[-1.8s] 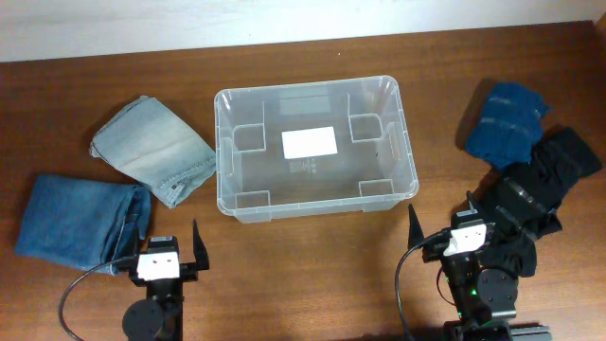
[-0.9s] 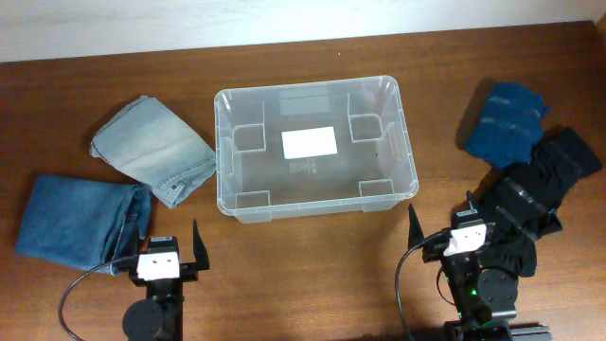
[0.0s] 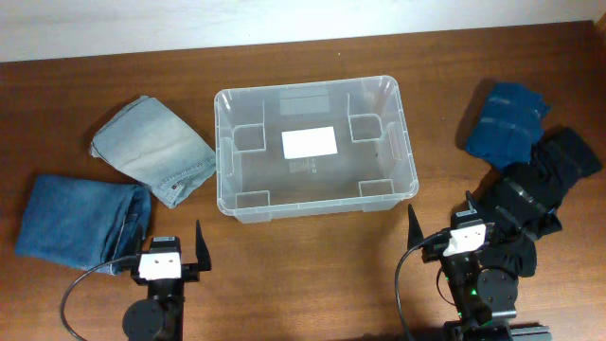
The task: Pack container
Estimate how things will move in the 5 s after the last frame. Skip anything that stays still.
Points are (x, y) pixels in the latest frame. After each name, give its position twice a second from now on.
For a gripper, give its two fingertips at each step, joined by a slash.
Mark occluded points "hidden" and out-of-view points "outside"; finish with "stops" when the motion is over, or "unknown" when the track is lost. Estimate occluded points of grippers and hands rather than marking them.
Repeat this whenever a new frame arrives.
large black clothing bundle: (514, 218) (514, 218) (514, 218) (514, 218) (514, 218) (511, 216) (509, 207) (457, 189) (371, 168) (284, 146) (269, 150)
robot's left gripper: (143, 224)/(196, 222) (145, 226)/(197, 223) (126, 218)/(185, 214) (129, 191)/(186, 187) (133, 185)/(189, 181) (133, 184)/(189, 181) (133, 184)/(189, 181) (129, 185)/(186, 181) (117, 208)/(172, 197) (67, 242)/(115, 209) (68, 242)/(116, 209)
robot's right gripper: (411, 204)/(460, 194) (416, 204)/(463, 200) (432, 191)/(485, 193) (534, 191)/(573, 229) (537, 207)/(562, 245) (516, 204)/(527, 223) (513, 210)/(513, 211) (490, 112)/(490, 112) (321, 93)/(321, 93) (258, 127)/(258, 127) (255, 132)/(256, 132)

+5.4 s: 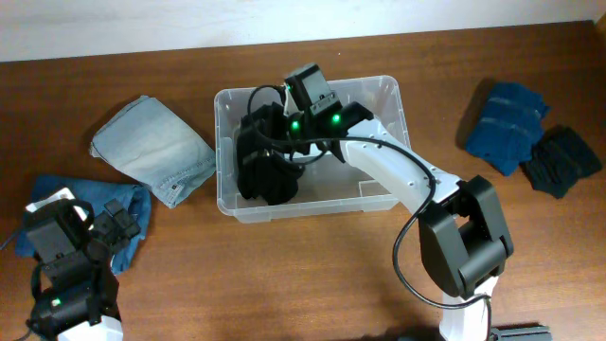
blue clothing bundle: (507, 126) (507, 126) (507, 126) (507, 126) (504, 126) (499, 126) (485, 111) (423, 110) (353, 137) (346, 161) (346, 161)
robot's right gripper: (255, 138)/(256, 138) (281, 136)/(316, 148) (387, 75)/(431, 83) (534, 94)/(571, 117) (511, 111)/(543, 129) (494, 111)/(505, 118) (478, 115)/(481, 117) (423, 79)/(427, 79) (341, 145)/(345, 145) (322, 126)/(356, 118) (340, 166)/(342, 165)

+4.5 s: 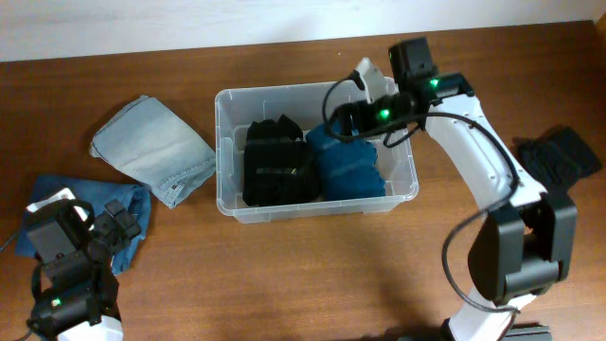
small black clothing bundle: (561, 162) (561, 162) (561, 162) (561, 162) (559, 161) (548, 155) (510, 134) (443, 104) (373, 83) (308, 151) (306, 170)
robot's right gripper: (322, 126)/(356, 118) (340, 166)/(342, 165) (343, 123)/(381, 113) (552, 99)/(586, 134) (578, 158)/(592, 196) (549, 133)/(556, 158) (536, 146)/(537, 146) (522, 117)/(522, 117) (377, 89)/(377, 89) (305, 152)/(310, 150) (304, 134)/(338, 118)

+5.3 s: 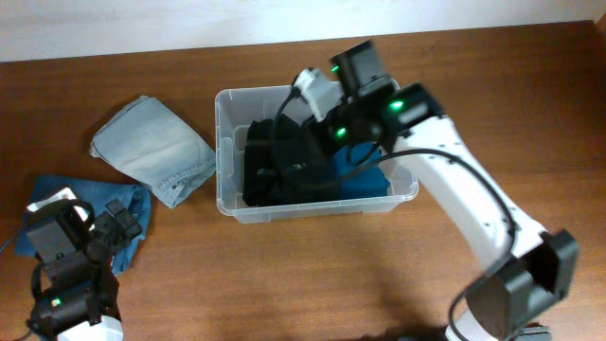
folded dark blue jeans: (83, 223) (83, 223) (83, 223) (83, 223) (97, 205) (130, 162) (164, 119) (281, 107) (358, 143) (348, 146) (342, 147)
robot's left gripper: (71, 241)/(118, 209) (70, 240)/(118, 208) (34, 266)/(68, 218) (53, 293)/(62, 245) (74, 241)/(79, 226) (69, 219)/(70, 216) (84, 133)/(87, 131) (281, 113)/(286, 114) (344, 134)/(348, 135) (281, 133)/(322, 139) (285, 91)/(310, 99)
robot's right gripper: (297, 138)/(299, 136) (295, 187)/(305, 182) (300, 122)/(339, 96) (339, 117)/(381, 101) (340, 117)/(382, 101) (343, 117)/(385, 100) (427, 78)/(478, 80) (481, 81)/(533, 95) stops

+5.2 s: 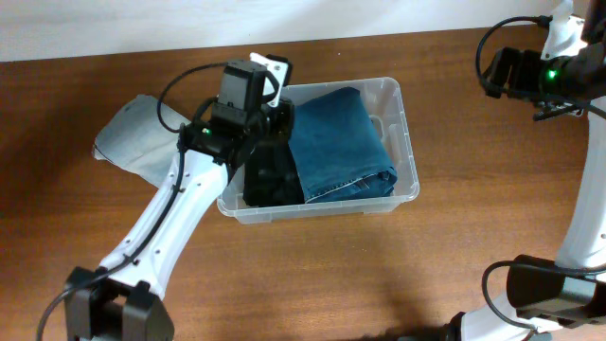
folded dark blue jeans: (340, 147) (340, 147) (341, 147) (345, 146) (355, 145) (353, 148) (347, 149) stops
robot's left gripper: (282, 105)/(289, 107) (288, 140)/(312, 136) (291, 154)/(315, 146) (317, 146)/(320, 145) (329, 138)/(333, 138) (317, 145)/(346, 148) (267, 124)/(307, 128) (379, 163)/(379, 163) (384, 195)/(384, 195) (369, 123)/(387, 141) (365, 157)/(379, 167)
robot's right gripper: (481, 80)/(533, 95) (481, 81)/(533, 95) (481, 81)/(533, 95) (481, 81)/(533, 95) (481, 81)/(533, 95) (481, 81)/(533, 96) (481, 81)/(533, 96) (481, 81)/(533, 96) (481, 81)/(533, 96) (481, 81)/(533, 96) (535, 88)/(590, 114)

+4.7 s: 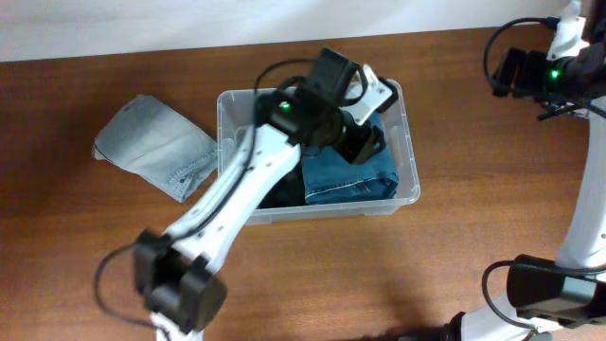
folded light blue jeans: (156, 147) (156, 147) (156, 147) (156, 147) (157, 147) (159, 145) (163, 141) (161, 132) (153, 117) (212, 117) (286, 135)
robot's left gripper: (366, 134)/(384, 149) (364, 159)/(378, 168) (208, 75)/(261, 87) (91, 141)/(124, 114) (130, 176)/(154, 154) (137, 183)/(159, 160) (148, 165)/(165, 147) (159, 155)/(160, 154) (148, 131)/(150, 129) (195, 116)/(198, 116) (288, 142)/(290, 142)
robot's right gripper: (496, 82)/(551, 99) (537, 88)/(591, 116) (537, 88)/(591, 116) (537, 88)/(591, 116) (535, 89)/(589, 116) stops

